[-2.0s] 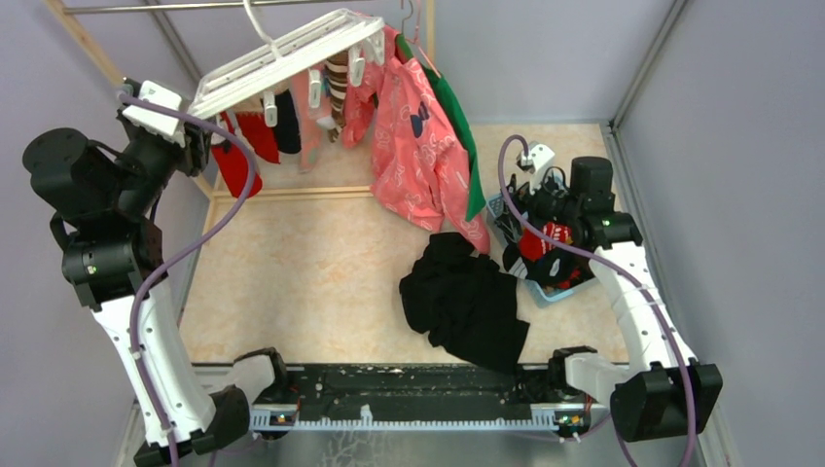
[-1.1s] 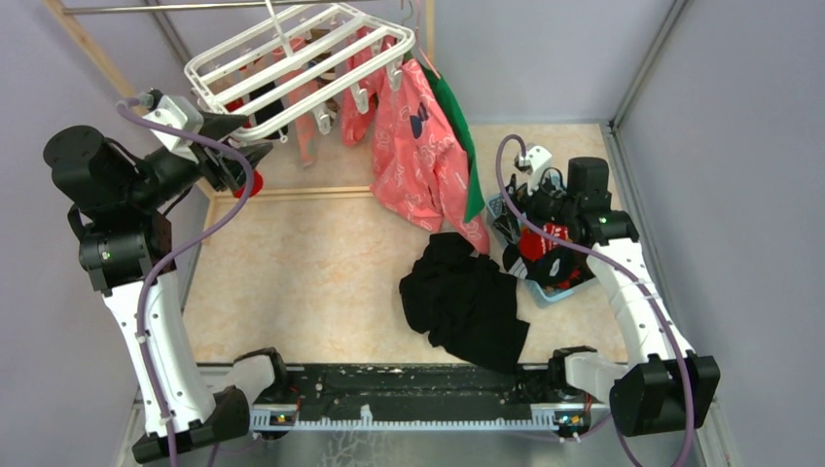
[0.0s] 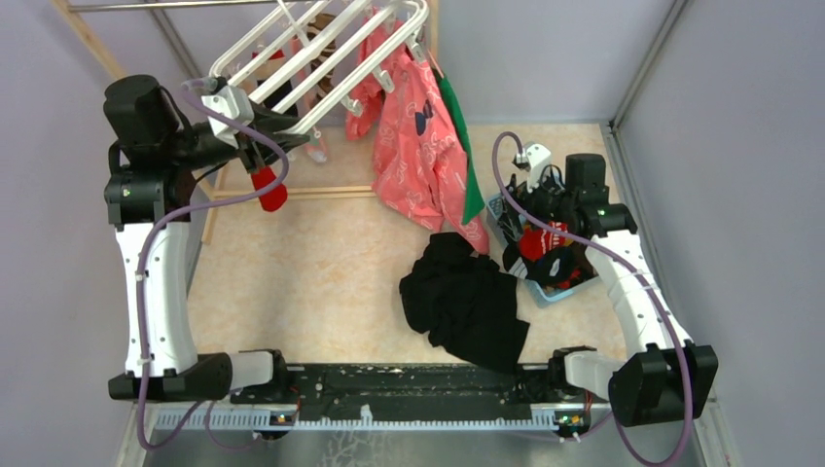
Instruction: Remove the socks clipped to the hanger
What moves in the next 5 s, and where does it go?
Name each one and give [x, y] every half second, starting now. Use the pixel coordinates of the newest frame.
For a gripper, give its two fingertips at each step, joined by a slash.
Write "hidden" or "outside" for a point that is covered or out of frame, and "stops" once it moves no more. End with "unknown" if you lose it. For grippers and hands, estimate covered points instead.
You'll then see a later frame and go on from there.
white clip hanger: [318, 58] [299, 49] [280, 41] [262, 33] [258, 45] [277, 53] [286, 57] [284, 52] [282, 52] [285, 54] [294, 55]
red sock: [267, 181] [261, 175] [248, 171] [238, 168] [275, 184] [288, 191] [284, 187] [232, 145] [222, 152] [219, 145] [254, 181]
robot's left gripper: [304, 122]/[309, 135] [281, 130]/[288, 140] [260, 120]/[267, 129] [293, 102]/[301, 111] [347, 78]/[363, 97] [386, 51]/[421, 85] [350, 48]/[392, 88] [353, 60]/[393, 102] [396, 51]/[430, 90] [400, 50]/[432, 95] [225, 48]/[287, 95]

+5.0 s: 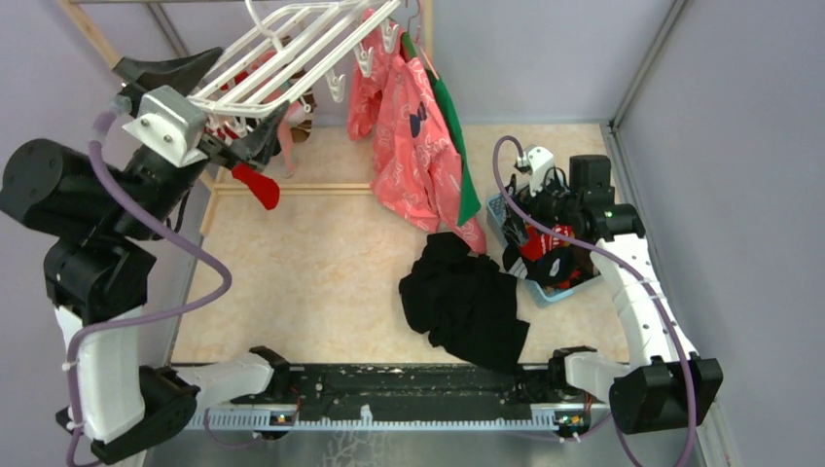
red sock: [254, 181] [257, 181] [260, 182] [293, 171] [312, 162] [297, 165] [283, 168] [271, 170] [279, 177] [297, 186] [298, 186]
robot's left gripper: [229, 48]/[290, 96] [179, 78]/[237, 120] [263, 69]/[293, 112] [316, 61]/[330, 87] [334, 25]/[359, 48] [314, 30]/[356, 63] [282, 58]/[316, 92] [325, 78]/[343, 101] [356, 59]/[370, 72] [355, 34]/[389, 57] [323, 20]/[359, 50]

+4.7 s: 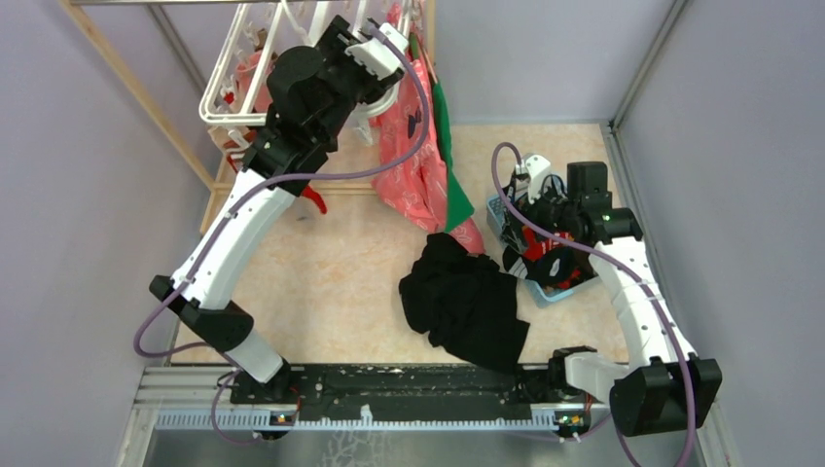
white clip hanger: [307, 52] [308, 53] [309, 53] [312, 54] [316, 52] [316, 52] [317, 57] [308, 57] [293, 56] [273, 54] [278, 55]
red sock: [304, 188] [292, 184] [280, 179] [273, 174] [272, 179] [288, 173] [281, 190] [274, 179] [262, 175] [246, 178] [267, 183]
robot's left gripper: [349, 28]/[382, 56] [290, 23]/[334, 57] [258, 97]/[298, 141] [259, 97]/[285, 129] [277, 104]/[291, 128] [280, 111]/[289, 129] [265, 101]/[277, 124] [260, 113]/[267, 126] [240, 112]/[244, 122] [224, 118]/[229, 126] [260, 120]/[267, 132]
robot's right gripper: [502, 236]/[527, 215] [501, 236]/[526, 215] [499, 236]/[523, 216] [496, 244]/[519, 223] [496, 246]/[519, 225] [495, 249]/[517, 229] [495, 251]/[517, 231] stops

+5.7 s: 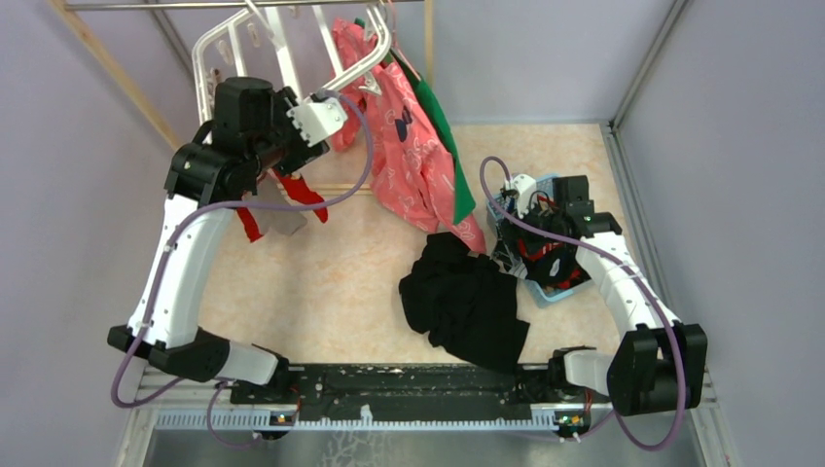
white clip hanger: [287, 57] [286, 58] [286, 56] [286, 55] [282, 54] [285, 49] [302, 49] [326, 51] [362, 58] [365, 54] [338, 57]
red sock: [299, 190] [298, 184] [296, 175] [292, 168] [245, 201] [276, 163] [282, 165] [299, 170] [344, 178] [336, 169] [313, 183]
wooden clothes rack: [262, 99] [262, 99] [262, 99] [262, 99] [262, 99] [262, 99] [280, 99] [302, 99] [329, 103] stops
robot's left gripper: [277, 118]/[299, 148] [254, 130]/[289, 171] [244, 136]/[285, 176] [229, 107]/[271, 145] [218, 114]/[261, 149] [221, 113]/[267, 146] [214, 120]/[260, 152] [201, 110]/[247, 146] [251, 104]/[282, 146] [280, 113]/[295, 139] [253, 126]/[261, 140]
robot's right gripper: [493, 255]/[514, 235] [493, 255]/[514, 235] [492, 255]/[513, 236] [492, 256]/[513, 236] [478, 159]/[501, 139] [414, 60]/[436, 42] [415, 53]/[423, 47] [464, 46]/[471, 40] [491, 44]/[498, 39] stops

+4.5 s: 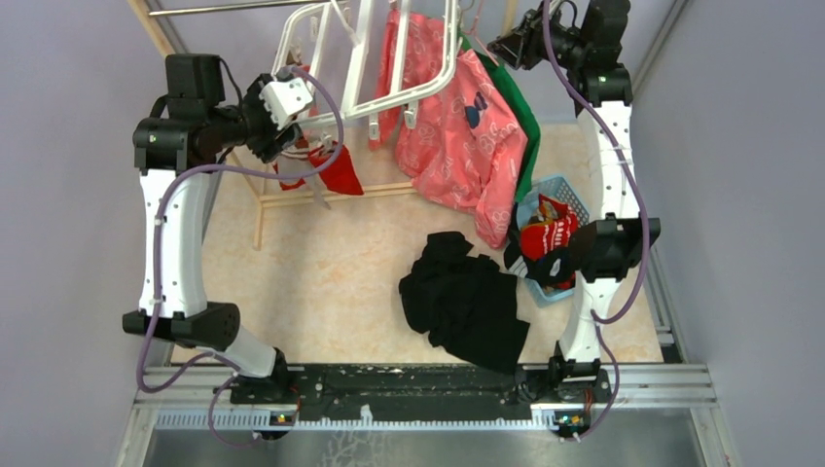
white clip hanger: [366, 54] [342, 57] [293, 57] [295, 61] [298, 64] [299, 64] [300, 62] [311, 63] [319, 66] [319, 71] [318, 64]
red sock: [338, 168] [317, 184] [281, 178] [312, 171] [343, 165] [358, 164] [372, 158] [383, 152] [385, 156] [391, 160] [393, 174]
robot's left gripper: [280, 112]/[296, 139] [256, 125]/[264, 138] [234, 144]/[242, 154] [290, 156]/[299, 163] [311, 147]/[325, 155] [333, 137]/[347, 144] [359, 123]/[373, 130] [373, 129]/[386, 140] [376, 130]/[388, 143] [340, 109]/[366, 126] [337, 122]/[360, 154]
robot's right gripper: [490, 45]/[497, 40] [490, 45]/[498, 40] [490, 45]/[497, 40] [492, 51]/[506, 43] [502, 53]/[527, 43] [512, 71]/[543, 54] [425, 146]/[442, 120] [391, 181]/[404, 157] [378, 165]/[386, 154] [390, 166]/[390, 166] [390, 176]/[390, 175]

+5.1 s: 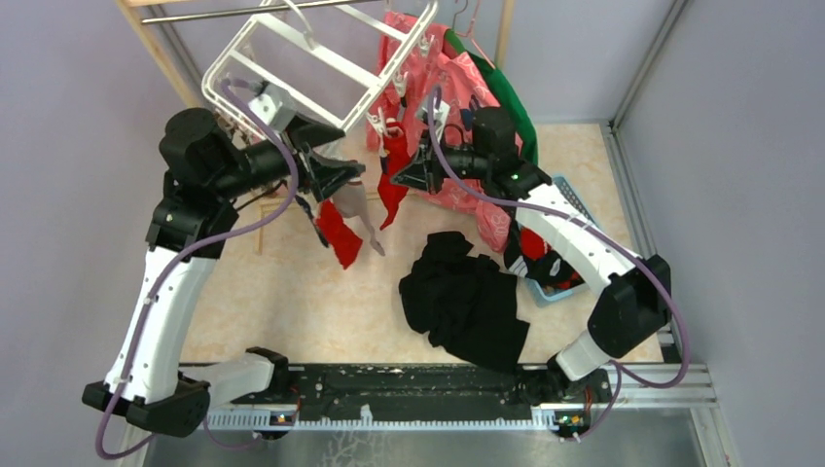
white clip hanger: [318, 62] [330, 62] [330, 62] [332, 60] [334, 58] [339, 56] [347, 55] [349, 54] [347, 59] stops
red sock: [393, 177] [388, 187] [374, 201] [369, 202] [364, 203] [361, 205] [362, 215] [367, 224] [456, 232] [536, 245] [566, 268]
robot's left gripper: [345, 133]/[365, 165] [361, 165]/[382, 191] [342, 149]/[370, 162] [334, 142]/[361, 149] [332, 140]/[354, 143] [329, 143]/[349, 144] [335, 140]/[343, 140] [334, 137]/[339, 138] [329, 141]/[350, 152] [323, 150]/[349, 173] [317, 154]/[344, 180]
robot's right gripper: [390, 179]/[390, 178] [388, 188]/[389, 188] [373, 203]/[373, 203] [365, 210]/[365, 210] [362, 209]/[362, 208] [359, 209]/[359, 208] [355, 214]/[356, 213] [360, 227]/[360, 227] [416, 219]/[416, 218] [541, 218]/[542, 217] [576, 250]/[579, 249]

